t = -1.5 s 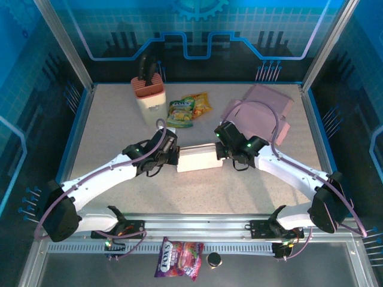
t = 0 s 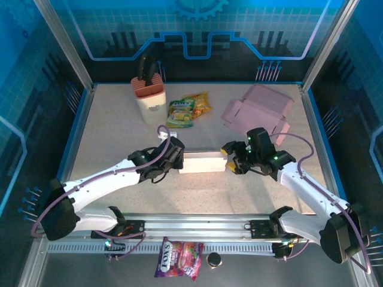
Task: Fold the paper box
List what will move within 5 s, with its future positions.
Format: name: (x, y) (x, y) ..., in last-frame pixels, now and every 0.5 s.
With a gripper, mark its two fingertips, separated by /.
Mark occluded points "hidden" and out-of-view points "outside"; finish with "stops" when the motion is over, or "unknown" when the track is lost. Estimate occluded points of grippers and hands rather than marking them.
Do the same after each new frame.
robot's left gripper: (177, 156)/(178, 156) (178, 157)/(178, 157) (178, 157)/(178, 157) (178, 158)/(178, 158) (168, 162)/(179, 160) (173, 162)/(180, 157) (174, 161)/(180, 156) (176, 164)/(180, 160) (178, 164)/(181, 161) (180, 164)/(182, 163) (176, 179)/(178, 178)
robot's right gripper: (223, 151)/(228, 163) (224, 149)/(227, 160) (224, 146)/(227, 157) (225, 149)/(227, 157) (226, 150)/(227, 156) (226, 150)/(227, 156) (226, 150)/(227, 156) (226, 151)/(227, 157) (227, 154)/(229, 159) (229, 148)/(233, 156) (236, 160)/(241, 167)

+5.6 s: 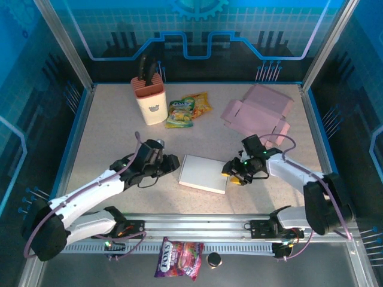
white folded paper box: (203, 174) (186, 170) (152, 158) (138, 152) stops
pink paper box with white inside: (257, 116) (257, 116) (257, 116) (257, 116) (257, 117) (250, 124) (233, 155) stops
robot's left gripper: (172, 166)/(178, 163) (166, 163)/(171, 161) (159, 165)/(164, 163) (163, 166)/(168, 164) (187, 162)/(192, 161) (189, 156)/(195, 153) (188, 170)/(193, 164) (193, 171)/(196, 165) (194, 165)/(197, 161) (197, 164)/(199, 160) (197, 159)/(197, 159)
robot's right gripper: (224, 174)/(231, 180) (206, 174)/(210, 176) (160, 158)/(164, 160) (177, 146)/(184, 149) (248, 119)/(252, 125) (239, 133)/(244, 137) (222, 168)/(228, 172) (221, 166)/(226, 170) (226, 157)/(231, 162) (247, 148)/(251, 154) (244, 153)/(248, 159)

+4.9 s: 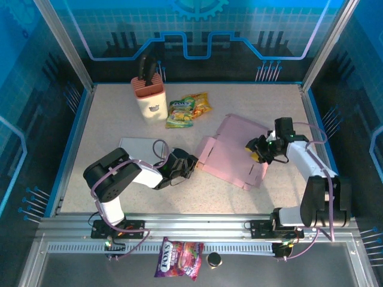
pink paper box with white inside: (234, 152) (234, 152) (234, 152) (233, 150) (231, 149) (231, 147) (231, 145) (232, 143) (232, 142) (233, 137) (237, 127)
robot's left gripper: (197, 160)/(197, 160) (195, 156)/(196, 154) (194, 162)/(196, 156) (197, 159)/(199, 154) (197, 157)/(197, 155) (197, 153)/(197, 153) (198, 148)/(198, 148) (198, 147)/(199, 147) (198, 147)/(198, 147) (199, 147)/(199, 147) (199, 150)/(203, 140)
robot's right gripper: (246, 149)/(251, 155) (238, 162)/(242, 170) (265, 137)/(270, 144) (258, 143)/(263, 149) (258, 143)/(262, 149) (257, 141)/(262, 147) (261, 132)/(267, 141) (222, 162)/(228, 179) (220, 156)/(222, 173) (222, 154)/(223, 159) (231, 145)/(231, 145)

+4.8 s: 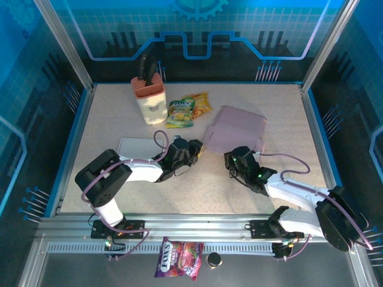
pink paper box with white inside: (235, 133) (241, 120) (249, 135) (235, 144) (230, 147) (228, 150) (227, 153) stops
robot's left gripper: (200, 149)/(202, 144) (191, 143)/(196, 134) (178, 136)/(186, 132) (188, 147)/(199, 148) (188, 142)/(200, 146) (195, 144)/(195, 144) (193, 151)/(193, 151) (191, 155)/(191, 155) stops
robot's right gripper: (226, 155)/(226, 155) (240, 121)/(240, 121) (248, 112)/(248, 113) (231, 119)/(231, 120) (228, 123)/(228, 123) (226, 119)/(227, 121) (218, 120)/(223, 130) (227, 115)/(231, 127) (223, 119)/(228, 131) (218, 126)/(219, 131) (217, 124)/(218, 127)

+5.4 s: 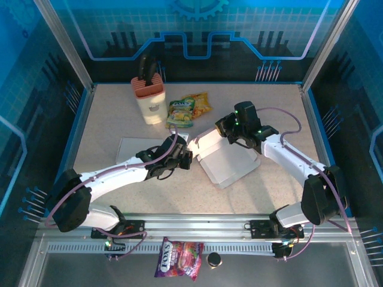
robot's left gripper: (190, 157)/(190, 157) (178, 153)/(187, 153) (169, 154)/(175, 154) (177, 158)/(182, 159) (185, 157)/(190, 160) (190, 156)/(192, 157) (195, 155)/(198, 157) (195, 153)/(200, 154) (197, 151)/(200, 151) (197, 148)/(197, 148) (194, 147)/(195, 147)
robot's right gripper: (216, 125)/(217, 126) (214, 130)/(214, 130) (210, 130)/(210, 131) (211, 131)/(211, 131) (211, 131)/(211, 132) (211, 131)/(211, 131) (211, 131)/(211, 131) (212, 132)/(212, 132) (214, 131)/(214, 131) (216, 130)/(216, 131) (219, 124)/(222, 135)

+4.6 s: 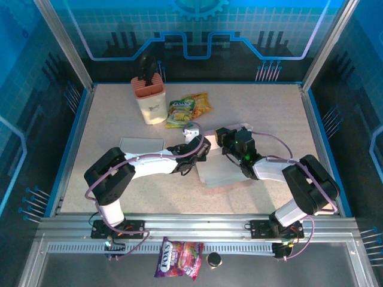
pink paper box with white inside: (224, 156) (217, 151) (212, 142) (211, 138) (211, 137) (212, 138) (212, 139) (214, 141) (214, 144) (212, 153) (212, 155)
robot's left gripper: (197, 148)/(197, 148) (192, 146)/(193, 146) (183, 138)/(183, 138) (185, 136)/(185, 136) (186, 134)/(186, 134) (186, 136)/(186, 136) (185, 136)/(186, 136) (185, 137)/(185, 137) (187, 140)/(187, 140) (186, 150)/(186, 150) (186, 149)/(186, 149)
robot's right gripper: (216, 131)/(216, 131) (227, 117)/(229, 129) (251, 108)/(256, 115) (241, 113)/(245, 115) (237, 113)/(241, 115) (235, 110)/(239, 110) (229, 115)/(234, 115) (230, 118)/(233, 117) (233, 122)/(234, 122) (231, 136)/(232, 136) (229, 142)/(232, 141)

